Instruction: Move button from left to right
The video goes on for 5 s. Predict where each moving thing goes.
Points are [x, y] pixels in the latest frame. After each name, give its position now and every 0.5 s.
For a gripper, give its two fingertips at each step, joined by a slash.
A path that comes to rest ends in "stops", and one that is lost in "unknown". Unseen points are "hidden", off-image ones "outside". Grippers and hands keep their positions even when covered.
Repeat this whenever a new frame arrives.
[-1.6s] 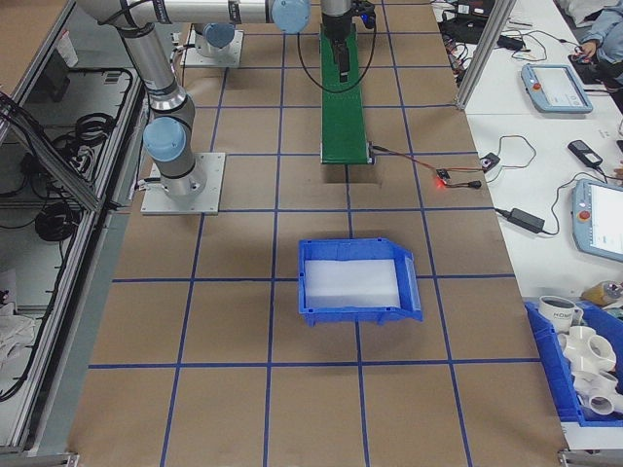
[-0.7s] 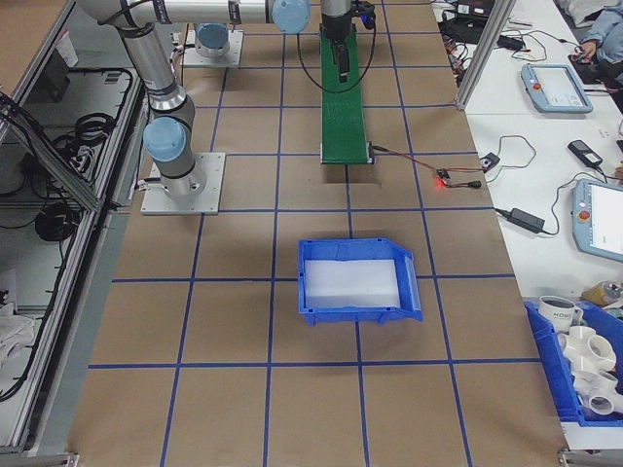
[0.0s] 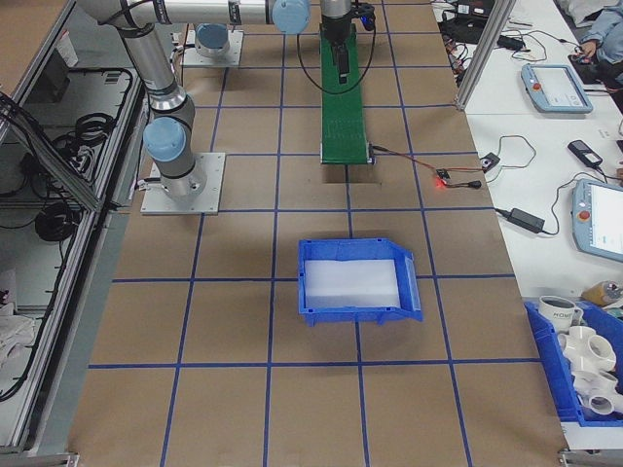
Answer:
black robot gripper: [343, 83]/[343, 76] [343, 82]/[343, 76] [344, 82]/[344, 75] [347, 83]/[347, 76] [354, 86]/[354, 79] [360, 90]/[360, 83] [358, 95]/[358, 88] [355, 100]/[355, 93] [349, 104]/[349, 97] [345, 108]/[345, 101] [353, 113]/[353, 107]

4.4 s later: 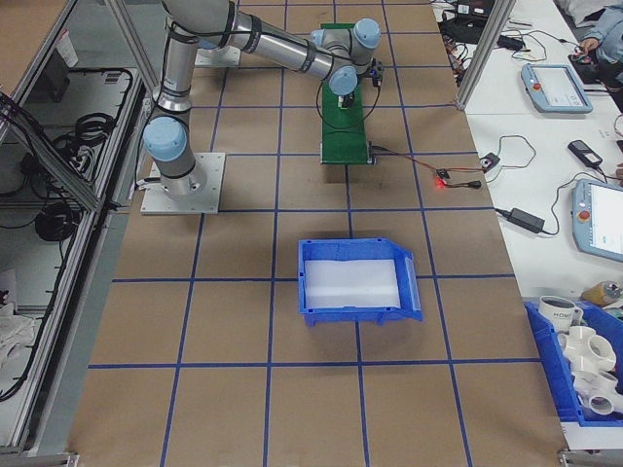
green push button with white base: [344, 102] [352, 107] [359, 113] [361, 139] [357, 183] [352, 229] [348, 272] [348, 275] stops
black robot gripper: [345, 107]/[345, 100] [352, 112]/[352, 106] [360, 118]/[360, 112] [362, 145]/[362, 138] [358, 189]/[358, 182] [354, 237]/[353, 228] [349, 281]/[349, 271] [349, 284]/[349, 272] [349, 288]/[349, 274] [351, 273]/[350, 258] [354, 223]/[353, 211]

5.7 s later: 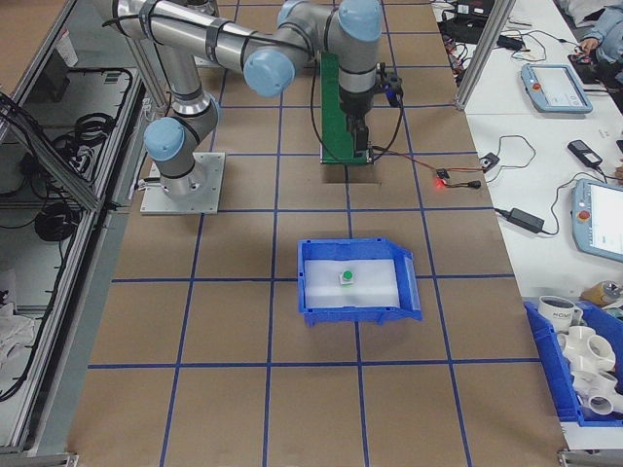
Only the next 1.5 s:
black robot gripper: [359, 157]/[358, 147] [353, 94]/[352, 86] [349, 65]/[349, 58] [349, 67]/[349, 60]

